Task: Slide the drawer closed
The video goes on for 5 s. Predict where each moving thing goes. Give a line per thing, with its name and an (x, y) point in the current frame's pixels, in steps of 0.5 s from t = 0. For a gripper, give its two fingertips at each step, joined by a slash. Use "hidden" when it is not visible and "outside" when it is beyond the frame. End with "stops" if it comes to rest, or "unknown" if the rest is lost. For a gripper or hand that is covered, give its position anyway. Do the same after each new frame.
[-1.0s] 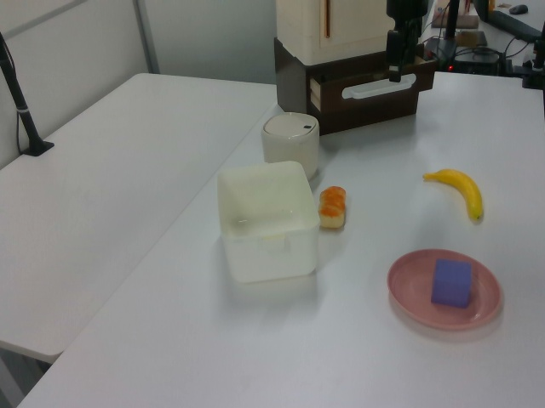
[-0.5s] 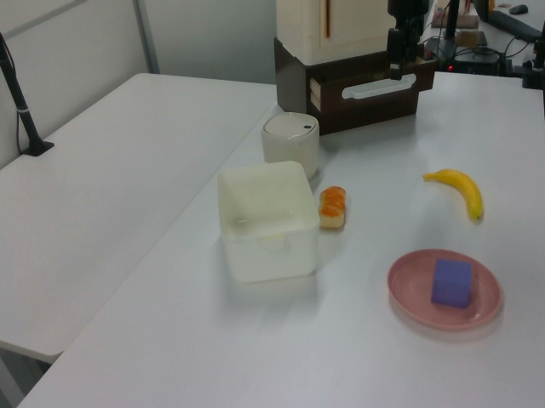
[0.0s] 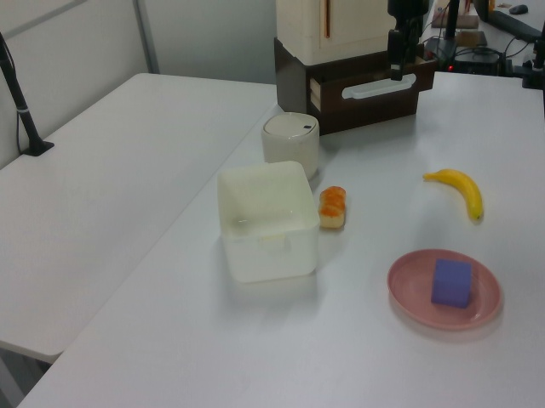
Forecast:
dark brown drawer with white handle: (372, 82) (372, 82) (372, 82) (372, 82) (372, 82) (371, 80) (365, 74) (362, 71) stops
gripper: (410, 62)/(398, 78) (404, 75)/(403, 77) (405, 77)/(405, 77) (397, 96)/(396, 96) (383, 113)/(383, 113) (382, 102)/(381, 102) (376, 98)/(375, 98) (373, 96)/(372, 96) (367, 96)/(366, 96) (358, 108)/(356, 109) (382, 89)/(377, 96)

